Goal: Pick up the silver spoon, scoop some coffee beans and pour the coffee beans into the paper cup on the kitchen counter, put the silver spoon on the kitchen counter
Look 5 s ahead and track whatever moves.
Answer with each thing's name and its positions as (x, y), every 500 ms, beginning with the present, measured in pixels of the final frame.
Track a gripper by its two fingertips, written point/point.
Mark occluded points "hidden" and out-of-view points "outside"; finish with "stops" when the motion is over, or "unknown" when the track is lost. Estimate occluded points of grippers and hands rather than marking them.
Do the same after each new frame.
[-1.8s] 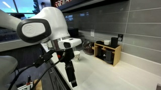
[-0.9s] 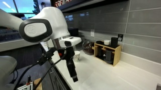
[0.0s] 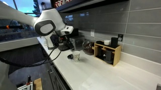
gripper: (74, 50)/(70, 46) (74, 50)/(70, 46) (76, 45)/(71, 42) (78, 41)/(73, 37) (79, 42)/(74, 38) (79, 42)/(74, 38) (79, 46)/(75, 41) (81, 48)/(78, 42) (83, 49)/(81, 43) (83, 50)/(82, 45) (84, 50)/(83, 46)

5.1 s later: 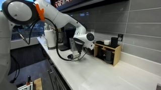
gripper: (84, 50)/(83, 46) (84, 49)/(83, 46) (84, 48)/(83, 47) (84, 47)/(84, 47) (83, 46)/(83, 46) (84, 47)/(83, 47) (85, 47)/(85, 46) (85, 47)/(85, 47) (85, 47)/(85, 47) (86, 46)/(86, 46) (87, 46)/(87, 46)

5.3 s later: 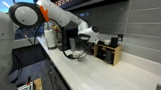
silver spoon: (87, 47) hidden hidden hidden hidden hidden hidden (74, 52) stops
gripper: (86, 45)/(86, 45) (83, 45)/(83, 45) (80, 45)/(80, 45) (76, 46)/(76, 46) (73, 47)/(73, 47) (70, 48)/(70, 48) (70, 51)/(70, 50) (71, 52)/(70, 51) (70, 51)/(70, 51) (71, 51)/(71, 51) (72, 51)/(72, 51)

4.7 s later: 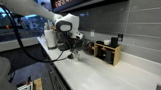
silver spoon: (74, 51) (74, 51) (74, 51) (75, 51) (76, 51) (76, 50) (76, 50) (76, 50) (76, 50) (76, 50) (77, 49)
gripper: (71, 51)/(71, 51) (71, 50)/(71, 50) (71, 49)/(71, 49) (73, 49)/(73, 49) (73, 49)/(73, 49) (74, 49)/(74, 49) (74, 49)/(74, 49) (74, 48)/(74, 48) (74, 47)/(74, 48) (74, 47)/(74, 47) (75, 46)/(75, 46)

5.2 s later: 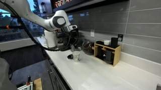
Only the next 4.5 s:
silver spoon: (78, 48) (81, 50) (82, 52) (82, 55) (83, 58) hidden hidden hidden hidden (81, 65)
gripper: (76, 47)/(76, 47) (79, 50)/(79, 50) (79, 50)/(79, 50) (80, 57)/(79, 57) (78, 61)/(78, 60) (77, 64)/(77, 63) (78, 64)/(78, 64) (78, 69)/(78, 65) (81, 68)/(79, 60) (81, 60)/(77, 52)

